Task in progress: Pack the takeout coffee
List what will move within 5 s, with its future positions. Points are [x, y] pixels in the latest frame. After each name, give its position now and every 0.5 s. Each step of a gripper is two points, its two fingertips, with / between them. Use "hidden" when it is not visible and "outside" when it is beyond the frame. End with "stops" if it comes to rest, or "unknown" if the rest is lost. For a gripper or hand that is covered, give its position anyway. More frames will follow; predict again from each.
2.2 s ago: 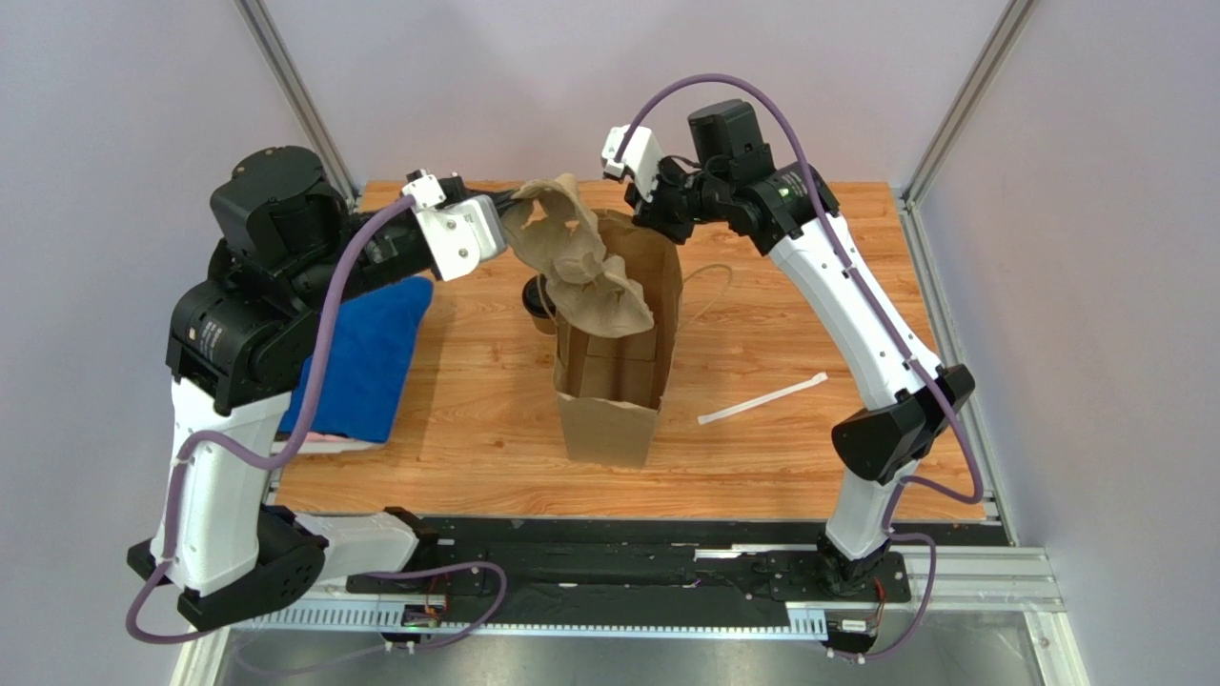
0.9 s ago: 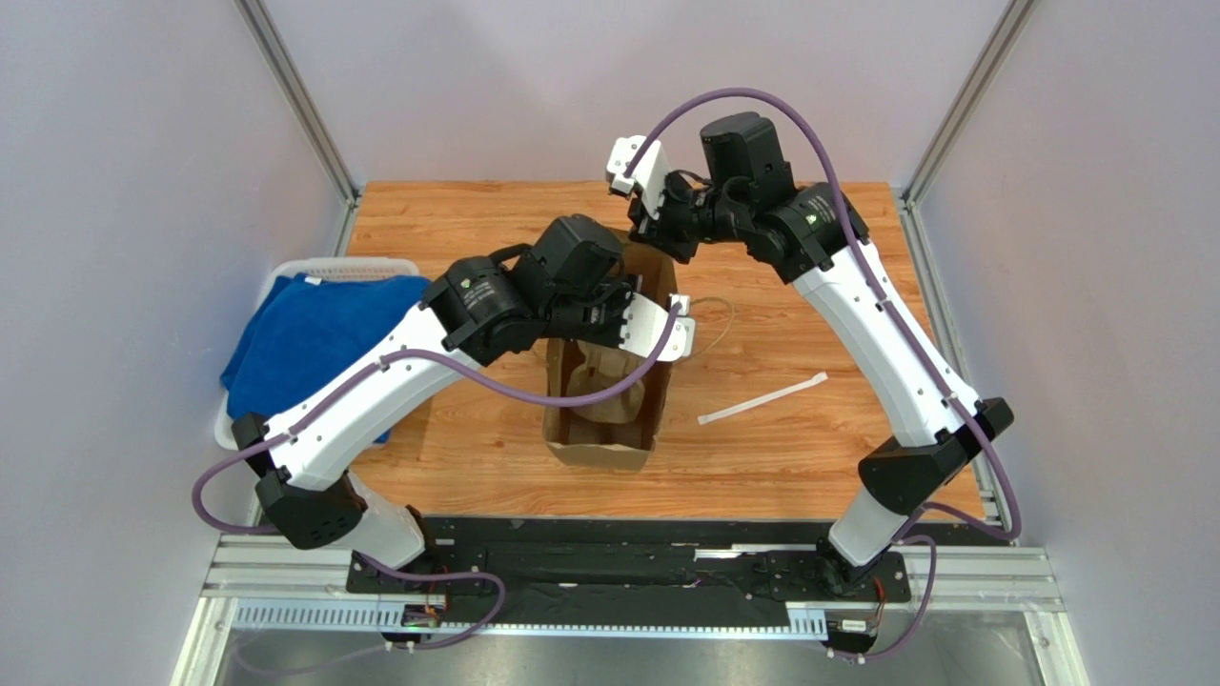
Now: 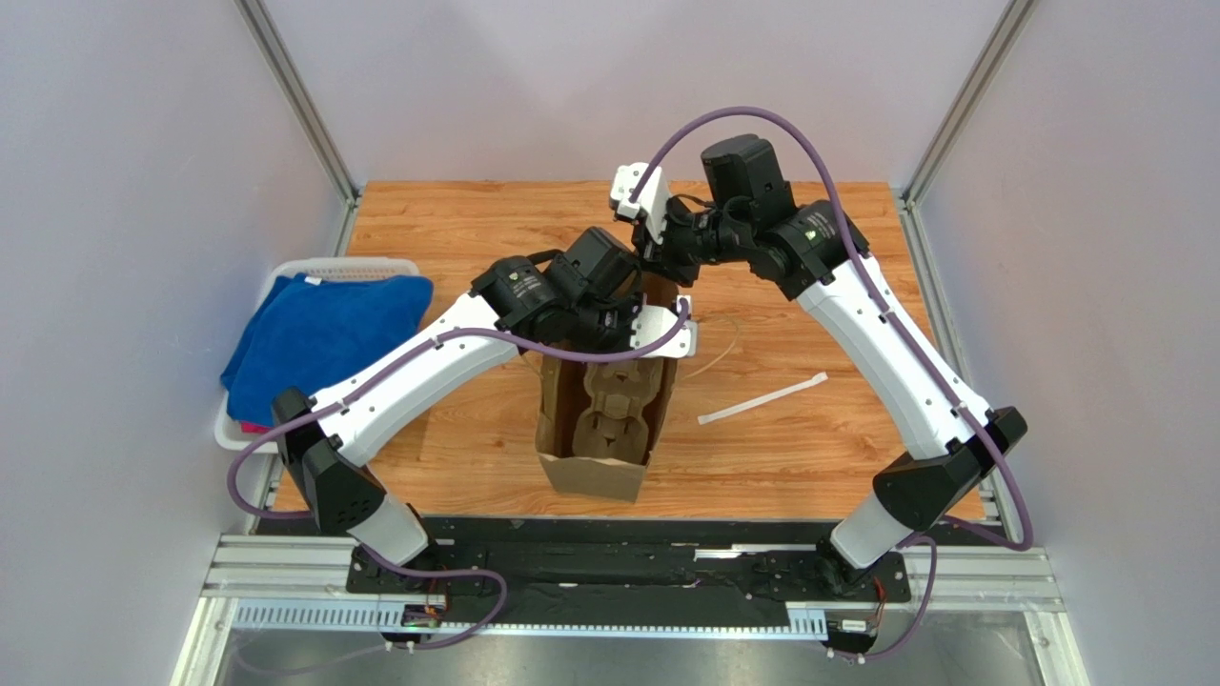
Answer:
brown paper bag: [606, 387] [605, 393] [620, 371] [643, 362] stops
brown pulp cup carrier: [618, 404] [613, 406] [625, 395] [650, 383] stops
robot's left gripper: [620, 342]/[619, 347] [625, 326]/[622, 352] [570, 221]/[585, 277] [488, 203]/[533, 223] [520, 242]/[555, 265] [534, 259]/[559, 291] [534, 271]/[557, 303] [536, 277]/[557, 307] stops
robot's right gripper: [631, 264]/[631, 264] [638, 264]/[638, 264] [661, 255]/[661, 255] [694, 256]/[694, 256] [705, 255]/[705, 255] stops

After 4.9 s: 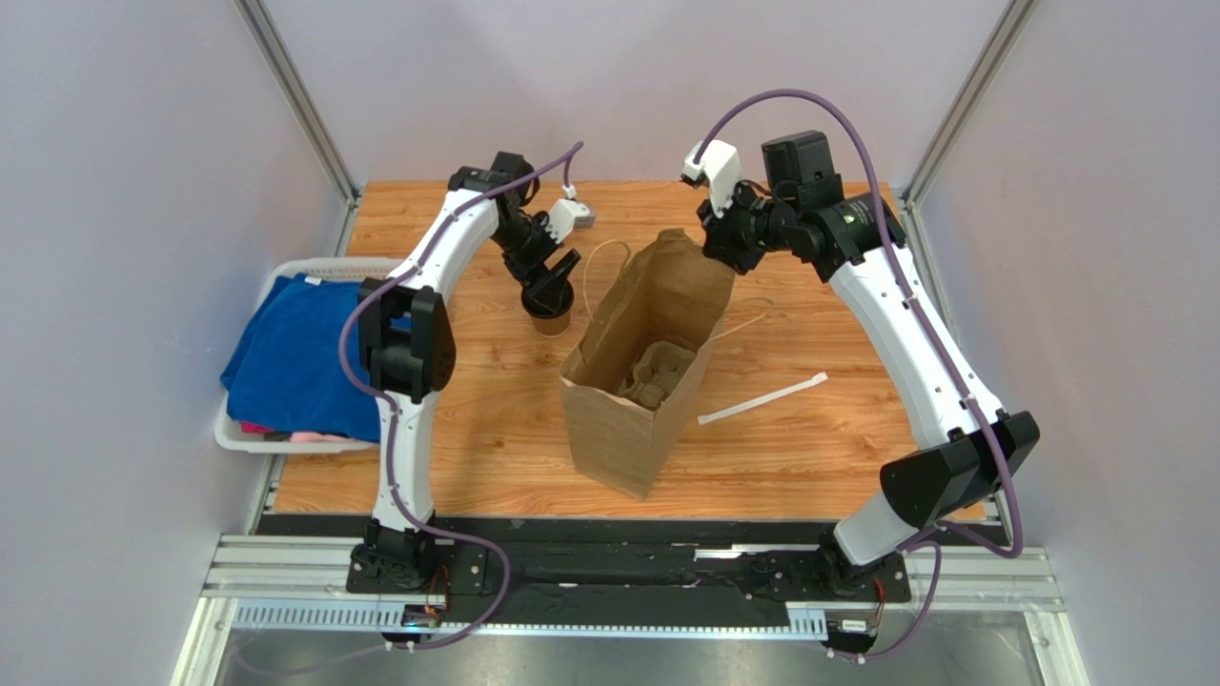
brown paper bag: [642, 364] [652, 366] [647, 364] [648, 369] [658, 380] [651, 392] [634, 385] [601, 373] [599, 371] [600, 370] [607, 380]
brown pulp cup carrier: [654, 383] [659, 385] [655, 384] [659, 381] [661, 383] [651, 396] [645, 398] hidden hidden [625, 400] [629, 395]
coffee cup with black lid: [549, 303] [538, 227] [580, 171] [664, 254] [654, 306] hidden hidden hidden hidden hidden hidden
robot's left gripper: [537, 282]/[557, 308] [517, 225]/[544, 251] [536, 122]/[571, 177] [645, 219]/[657, 291] [644, 266]/[639, 332] [656, 317]/[642, 377] [618, 322]/[608, 376] [604, 330]/[592, 384] [594, 341]/[583, 395] [577, 364]/[572, 418] [556, 378]/[560, 430]
robot's right gripper: [708, 252]/[708, 252] [710, 260]/[710, 260] [712, 257]/[712, 257] [702, 248]/[702, 248] [683, 257]/[683, 257] [680, 259]/[680, 259] [716, 298]/[716, 298] [699, 319]/[728, 294] [653, 297]/[671, 266] [649, 290]/[649, 290] [657, 306]/[657, 306]

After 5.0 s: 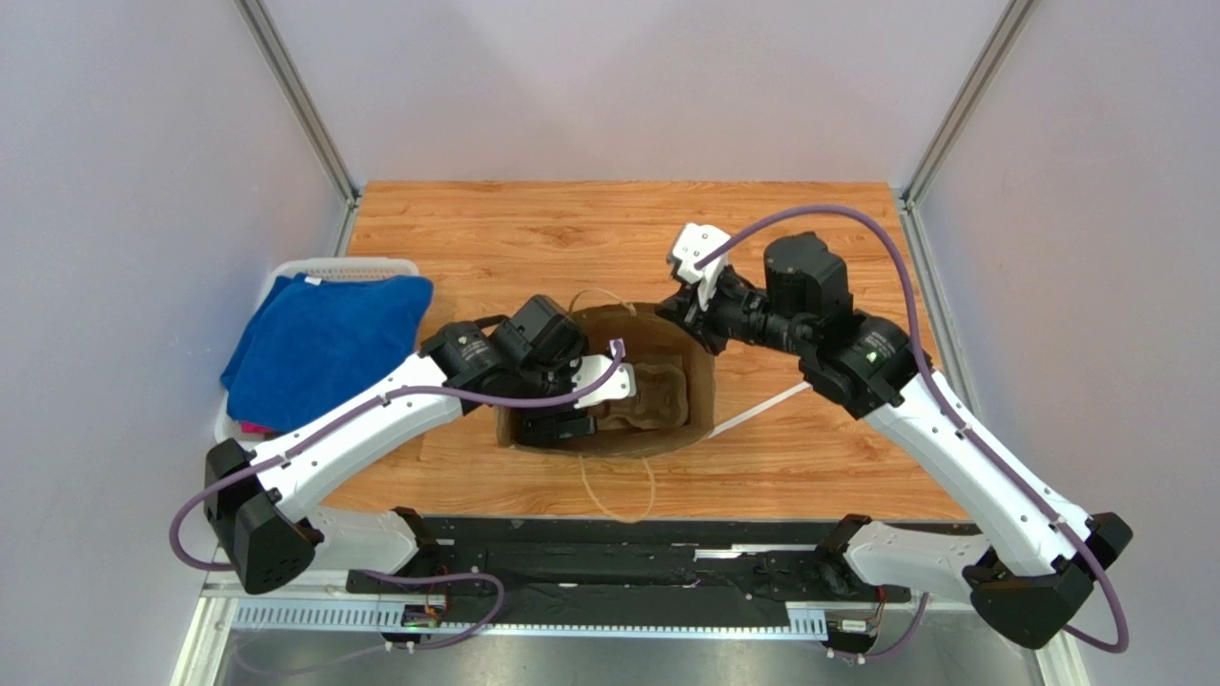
brown paper bag: [608, 381] [589, 413] [572, 417] [576, 418] [580, 419] [581, 417] [581, 415] [580, 421] [583, 419] [583, 416] [586, 402]
robot's left gripper: [555, 380]/[559, 432] [548, 388]/[556, 442] [540, 384]/[553, 435] [552, 371]/[564, 422] [556, 376]/[568, 425] [555, 369]/[576, 416] [585, 371]/[601, 421] [574, 368]/[593, 417] [560, 369]/[582, 416] stops
robot's right gripper: [656, 311]/[656, 311] [657, 337]/[657, 337] [651, 345]/[651, 345] [648, 346]/[648, 346] [642, 351]/[642, 351] stops

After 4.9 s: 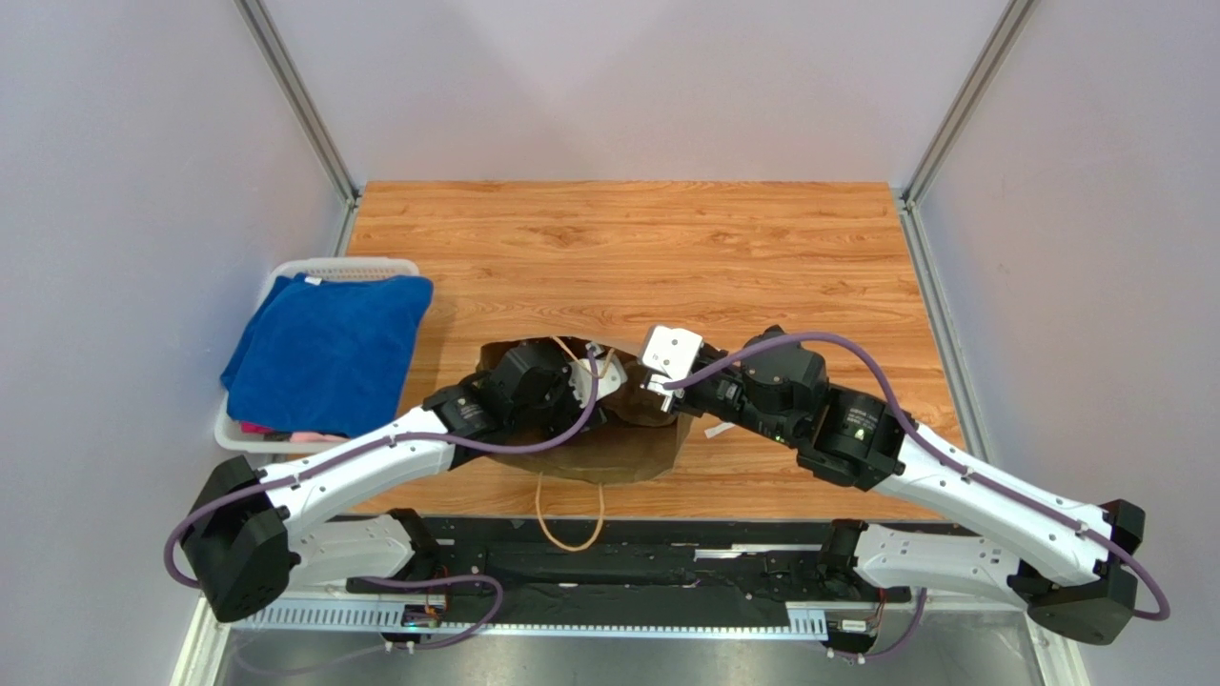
brown paper bag: [583, 412] [597, 370] [608, 327] [612, 315] stops
brown pulp cup carrier: [621, 398] [627, 381] [631, 357] [631, 345] hidden hidden hidden hidden hidden hidden hidden
robot's left gripper: [559, 367]/[582, 412] [567, 355]/[591, 398] [572, 335]/[595, 376] [576, 327]/[599, 364] [577, 326]/[599, 361] [576, 330]/[598, 364] [578, 328]/[602, 364] [576, 336]/[601, 374] [574, 330]/[602, 368] [580, 310]/[609, 350] [586, 289]/[617, 329]
robot's right gripper: [638, 361]/[638, 361] [641, 327]/[641, 327] [643, 288]/[643, 288] [655, 253]/[655, 253] stops

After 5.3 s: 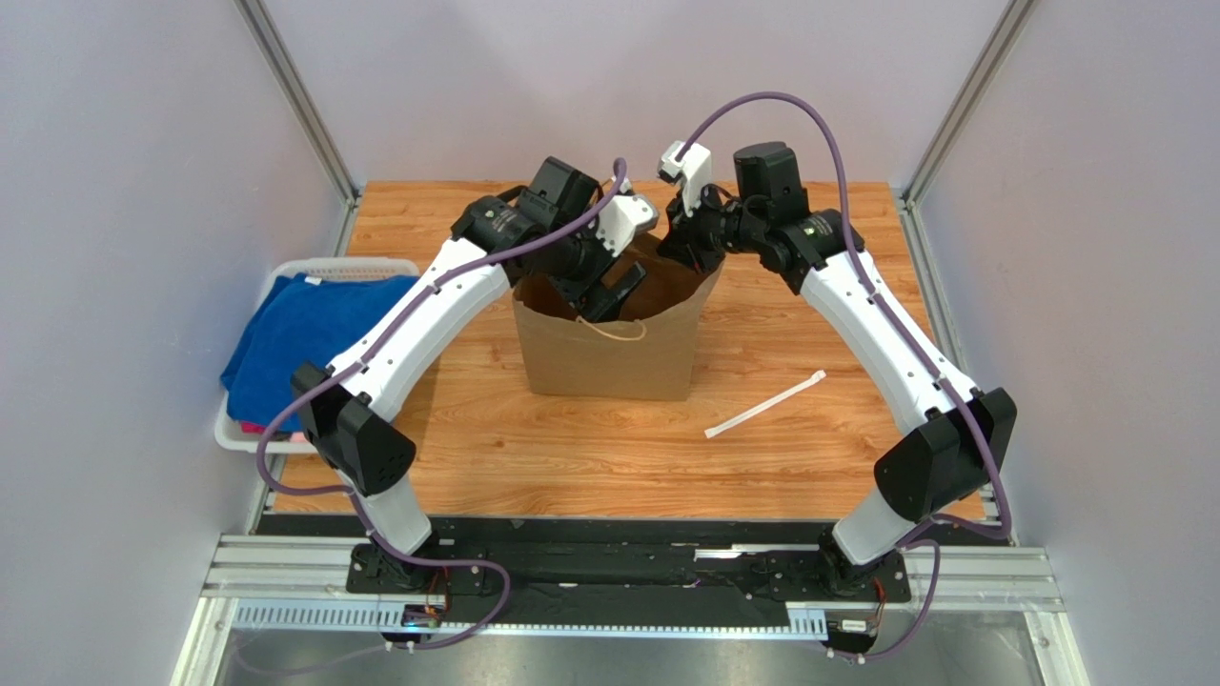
white wrapped straw: [766, 404] [766, 404] [766, 404] [766, 404] [766, 404] [766, 404] [769, 407] [775, 317] [726, 157] [602, 202] [589, 284]
robot's left gripper: [584, 277]/[617, 318] [569, 229]/[607, 272] [552, 202]/[595, 245] [511, 186]/[557, 214] [504, 204]/[547, 225] [493, 224]/[536, 241] [486, 225]/[529, 240] [487, 220]/[529, 234] [488, 213]/[529, 225] stops
robot's right gripper: [662, 250]/[662, 250] [657, 255]/[662, 249] [648, 243]/[674, 212] [750, 283]/[783, 239] [774, 424]/[775, 392] [772, 417]/[767, 394] [770, 413]/[769, 407] [798, 390]/[798, 390] [747, 120]/[747, 120] [585, 240]/[585, 240] [607, 290]/[607, 290]

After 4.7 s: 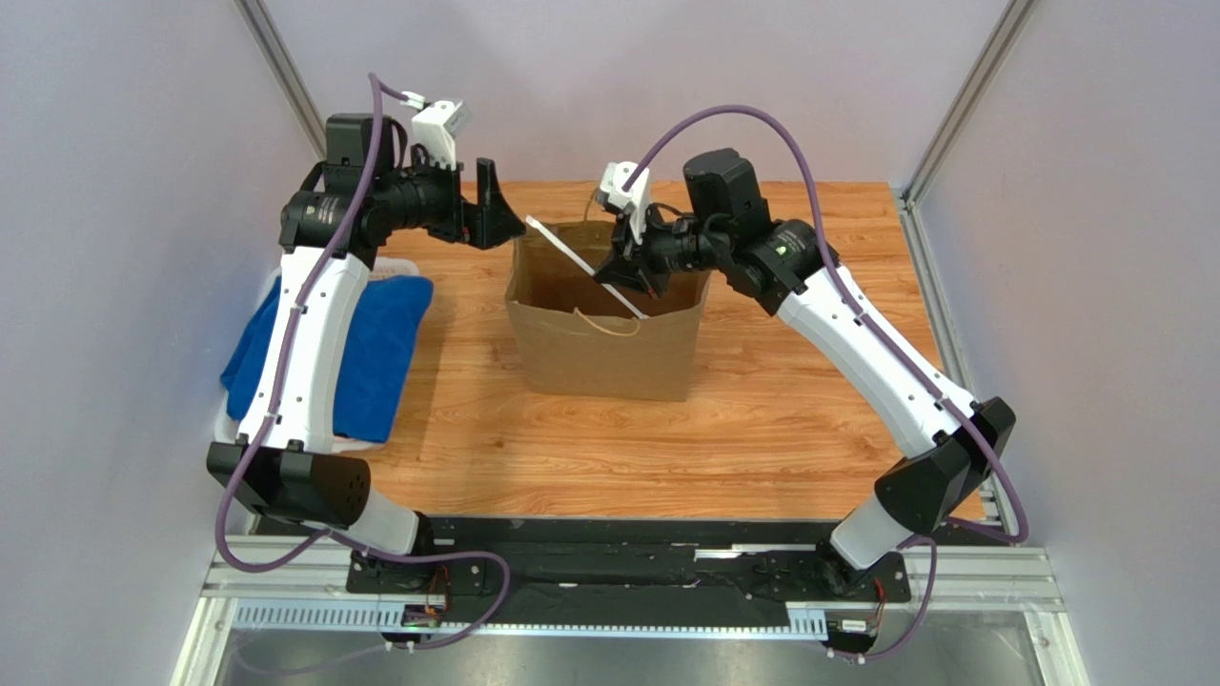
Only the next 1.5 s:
white wrapped straw: [585, 269] [593, 299] hidden hidden
robot's left gripper: [480, 215]/[523, 227] [479, 215]/[522, 227] [477, 225]/[520, 237] [443, 203]/[490, 216]
robot's right gripper: [596, 276]/[596, 276] [619, 304]/[622, 295] [628, 289]/[643, 252] [702, 207]/[751, 168]

